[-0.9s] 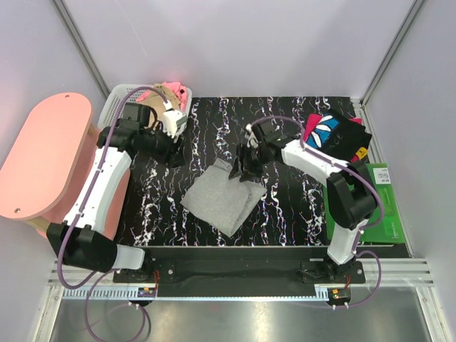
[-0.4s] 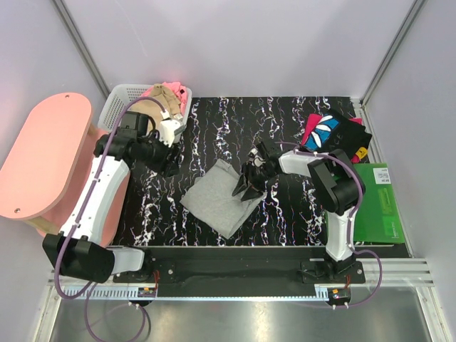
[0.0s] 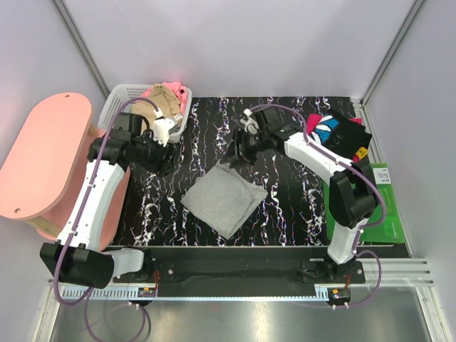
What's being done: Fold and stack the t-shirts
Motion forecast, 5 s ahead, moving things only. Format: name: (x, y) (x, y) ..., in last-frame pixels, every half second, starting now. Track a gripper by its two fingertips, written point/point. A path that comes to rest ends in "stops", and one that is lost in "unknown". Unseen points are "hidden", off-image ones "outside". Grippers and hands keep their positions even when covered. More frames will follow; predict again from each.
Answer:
folded gray t-shirt: (224, 197) (226, 200) (227, 198) (227, 198) (227, 198) (226, 198) (226, 195) (241, 174) (272, 133) (321, 106) (333, 114)
robot's left gripper: (162, 161)/(175, 170) (159, 165)/(172, 174) (169, 170)/(181, 180) (196, 184)/(204, 195) (199, 192)/(207, 201) (200, 192)/(207, 201) (199, 192)/(207, 201) (185, 167)/(195, 175) (162, 174)/(174, 182) (155, 177)/(167, 185) (155, 178)/(167, 186)
robot's right gripper: (221, 164)/(229, 168) (208, 187)/(217, 192) (235, 164)/(251, 170) (246, 181)/(263, 188) (243, 186)/(257, 195) (237, 195)/(246, 202) (237, 203)/(238, 204) (251, 174)/(251, 174) (274, 128)/(274, 128) (322, 98)/(322, 98) (335, 102)/(335, 102)

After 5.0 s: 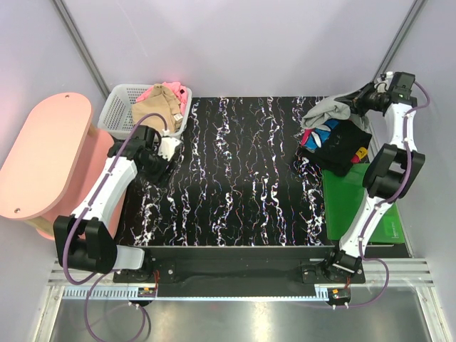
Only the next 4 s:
folded gray t-shirt: (333, 113) (329, 122) (324, 136) (325, 139) stops
robot's left gripper: (155, 178)/(167, 186) (153, 180)/(165, 187) (152, 178)/(164, 186) (151, 177)/(163, 185) (150, 178)/(162, 186) (148, 177)/(161, 185) (148, 173)/(161, 181) (147, 173)/(161, 180) (137, 146)/(157, 154)
robot's right gripper: (335, 102)/(335, 103) (330, 122)/(330, 122) (331, 146)/(335, 155) (341, 146)/(353, 163) (328, 108)/(336, 127) (324, 134)/(333, 152) (328, 92)/(334, 109) (322, 116)/(329, 133) (273, 88)/(290, 92)

